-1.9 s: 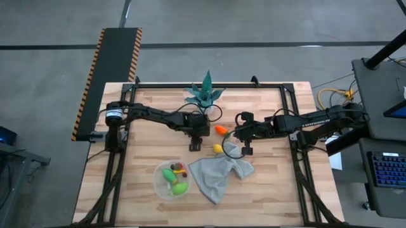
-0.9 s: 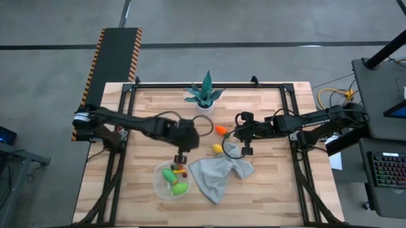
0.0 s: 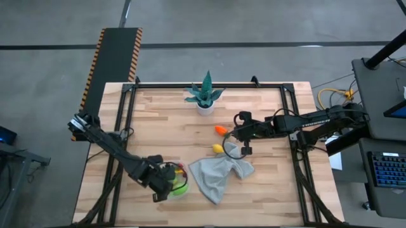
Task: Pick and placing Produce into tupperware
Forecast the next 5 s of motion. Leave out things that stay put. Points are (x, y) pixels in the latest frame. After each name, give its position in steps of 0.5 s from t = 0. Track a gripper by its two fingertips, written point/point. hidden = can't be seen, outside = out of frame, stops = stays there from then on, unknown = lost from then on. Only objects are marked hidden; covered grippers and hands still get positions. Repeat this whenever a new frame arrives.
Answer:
robot's left gripper: (165, 181)/(165, 182) (161, 180)/(162, 185) (165, 173)/(166, 181) (172, 146)/(173, 155) (164, 115)/(168, 124) (163, 115)/(167, 124) (162, 115)/(166, 123) (160, 112)/(165, 120) (159, 109)/(163, 118) stops
robot's right gripper: (232, 135)/(232, 134) (231, 134)/(231, 134) (231, 134)/(231, 134) (230, 134)/(230, 134) (228, 135)/(229, 128) (220, 135)/(224, 124) (221, 133)/(226, 124) (222, 134)/(225, 126) (223, 131)/(224, 127) (223, 131)/(224, 127) (215, 133)/(216, 128)

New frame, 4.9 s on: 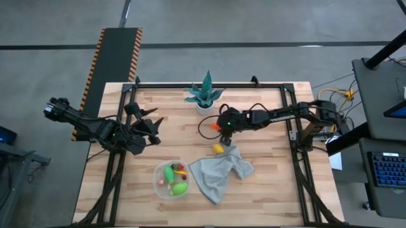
orange toy carrot: (218, 128) (201, 144) (184, 161) (171, 174) (174, 174) (177, 174) stops
robot's right gripper: (219, 131)/(220, 127) (200, 145)/(200, 140) (181, 164)/(181, 159) (173, 176)/(173, 171) (176, 174)/(178, 170) (176, 176)/(179, 170) (172, 178)/(176, 167) (195, 150)/(199, 140) (205, 140)/(210, 130) (200, 165)/(200, 154) (211, 152)/(214, 140)

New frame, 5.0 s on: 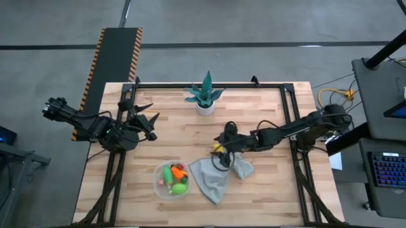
yellow toy lemon: (218, 149) (218, 149) (218, 149) (217, 149) (217, 149) (218, 149) hidden (182, 167) (172, 177) (165, 187) (164, 190)
robot's right gripper: (211, 152)/(214, 140) (214, 155)/(218, 142) (215, 153)/(219, 142) (213, 156)/(217, 144) (214, 155)/(218, 144) (216, 152)/(218, 145) (207, 150)/(208, 143) (188, 160)/(189, 151) (168, 180)/(168, 171) (163, 192)/(163, 183) (164, 195)/(164, 182)

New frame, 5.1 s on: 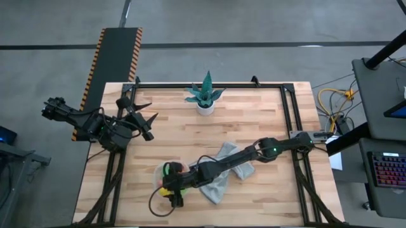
robot's left gripper: (152, 104)/(157, 112) (151, 103)/(157, 112) (150, 102)/(155, 111) (150, 102)/(155, 111) (151, 103)/(157, 112) (152, 104)/(158, 112) (153, 104)/(159, 113) (156, 106)/(162, 115) (157, 106)/(162, 115) (157, 106)/(163, 115) (166, 122)/(167, 128)
robot's right gripper: (164, 195)/(164, 181) (159, 183)/(158, 170) (178, 169)/(176, 162) (225, 159)/(225, 159) (253, 172)/(253, 172) (248, 142)/(248, 142) (270, 142)/(270, 142) (261, 147)/(261, 147) (257, 141)/(257, 141) stops

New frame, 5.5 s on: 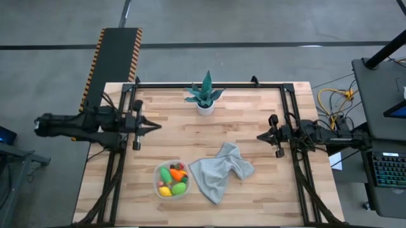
robot's left gripper: (161, 127)/(161, 127) (149, 125)/(149, 125) (157, 131)/(157, 131) (160, 134)/(160, 134) stops

